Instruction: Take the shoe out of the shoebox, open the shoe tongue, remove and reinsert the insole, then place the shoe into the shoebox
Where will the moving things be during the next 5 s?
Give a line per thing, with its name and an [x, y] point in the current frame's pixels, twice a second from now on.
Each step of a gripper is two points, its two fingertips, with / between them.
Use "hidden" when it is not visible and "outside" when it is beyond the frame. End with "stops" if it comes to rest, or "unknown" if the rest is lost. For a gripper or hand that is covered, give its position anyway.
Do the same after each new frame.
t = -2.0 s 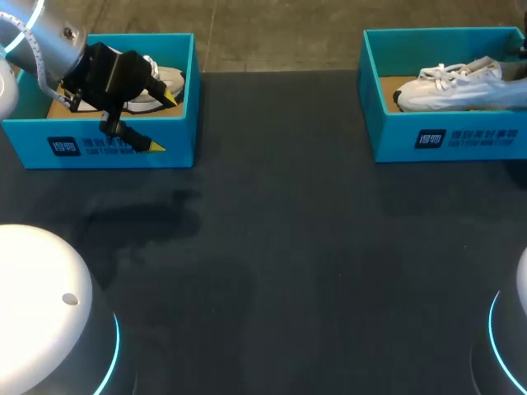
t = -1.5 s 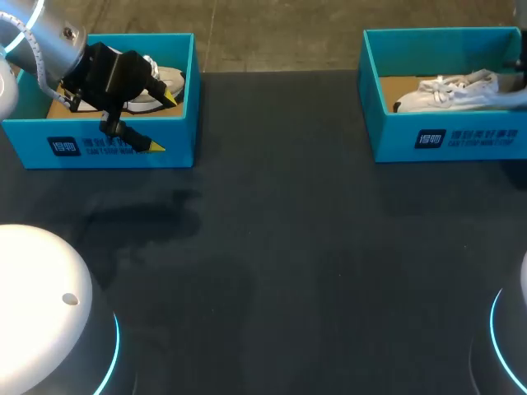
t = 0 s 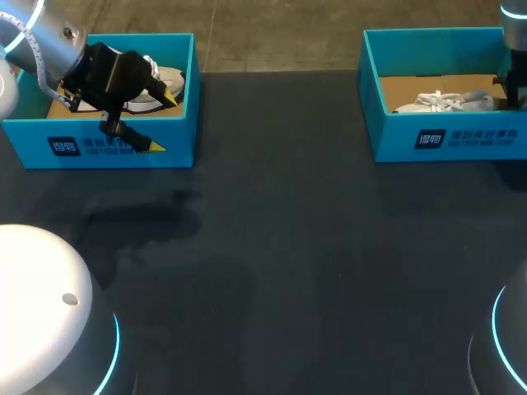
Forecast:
robot's left gripper: [172, 108]/[162, 148] [172, 108]/[162, 148] [172, 108]/[162, 148] [172, 108]/[162, 148] [172, 108]/[162, 148] [151, 86]/[156, 120] [124, 71]/[141, 99] [85, 57]/[115, 76] [63, 48]/[96, 64] [43, 35]/[79, 50] [45, 33]/[80, 48]
robot's right gripper: [518, 114]/outside [513, 94]/outside [512, 84]/outside [502, 98]/outside stops

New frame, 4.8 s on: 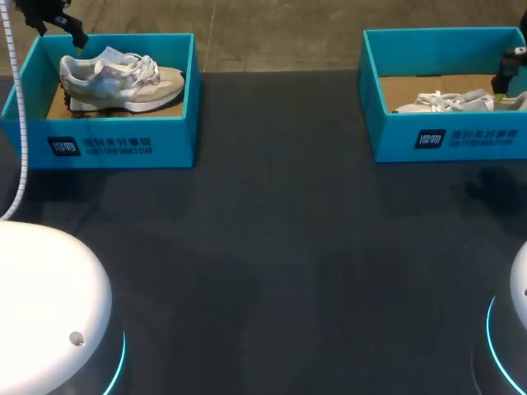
white and beige sneaker: [122, 84] [122, 84] [122, 84] [122, 84] [122, 84] [122, 84] [122, 84] [121, 85] [118, 78] [110, 53] [102, 34]
robot's left gripper: [45, 33]/[80, 48] [39, 32]/[75, 47] [42, 35]/[74, 44] [46, 47]/[71, 51] [45, 61]/[73, 62] [51, 68]/[79, 69] [57, 81]/[81, 82] [62, 86]/[72, 86] [59, 79]/[67, 80] [48, 54]/[56, 54] [32, 26]/[41, 26]

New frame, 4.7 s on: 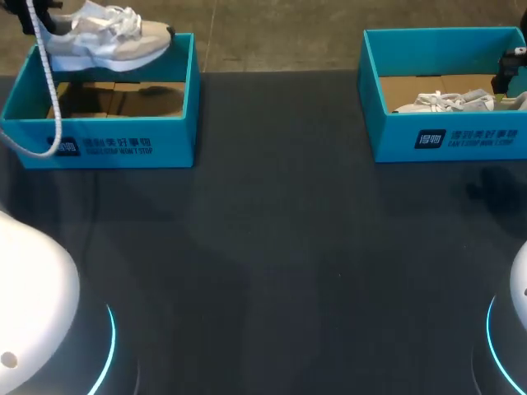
white and beige sneaker: [105, 40] [99, 30] [93, 20] [94, 17] [106, 20] [143, 31] [194, 57] [232, 93] [256, 119] [270, 137] [280, 160]
robot's left gripper: [41, 43]/[50, 43] [26, 16]/[35, 16] [20, 12]/[30, 13] [21, 14]/[30, 14] [33, 24]/[43, 23] [71, 38]/[81, 37] [120, 71]/[131, 70] [151, 104]/[162, 103] [182, 140]/[193, 139] [187, 152]/[198, 152] [185, 152]/[196, 152]

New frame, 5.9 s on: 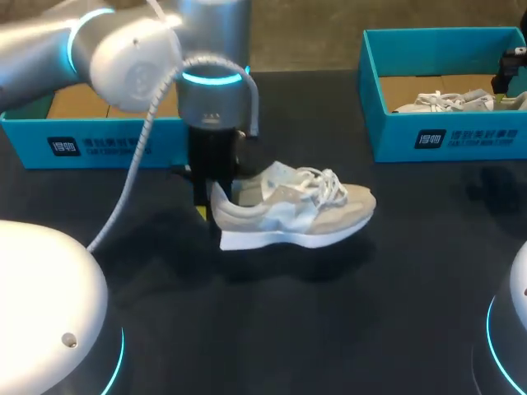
white and beige sneaker: [291, 210] [302, 235] [295, 244] stops
robot's left gripper: [207, 215]/[218, 215] [222, 236]/[232, 236] [216, 245]/[226, 245] [212, 249]/[228, 250] [202, 240]/[247, 238] [189, 211]/[233, 221] [176, 207]/[216, 218] [186, 201]/[219, 216] [177, 204]/[194, 229] [172, 205]/[189, 231] [172, 204]/[184, 235]

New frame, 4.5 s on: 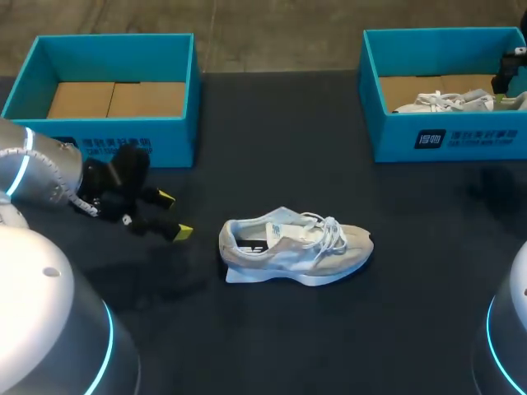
robot's left gripper: [172, 205]/[189, 231] [172, 204]/[184, 235] [162, 198]/[157, 236] [154, 210]/[148, 250] [156, 223]/[151, 263] [157, 224]/[152, 264] [177, 228]/[172, 267] [201, 233]/[197, 271] [222, 238]/[219, 276] [234, 234]/[232, 271] [239, 234]/[237, 271]

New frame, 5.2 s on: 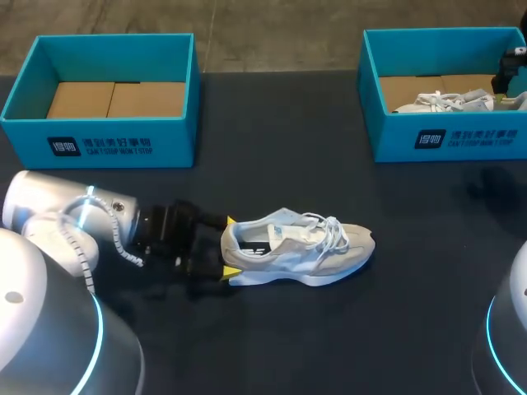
robot's right gripper: [499, 100]/outside [499, 100]/outside [499, 100]/outside [499, 100]/outside [499, 100]/outside [499, 101]/outside [449, 101]/[496, 104] [394, 134]/[442, 136] [345, 173]/[392, 172] [327, 178]/[373, 174] [319, 186]/[366, 182]

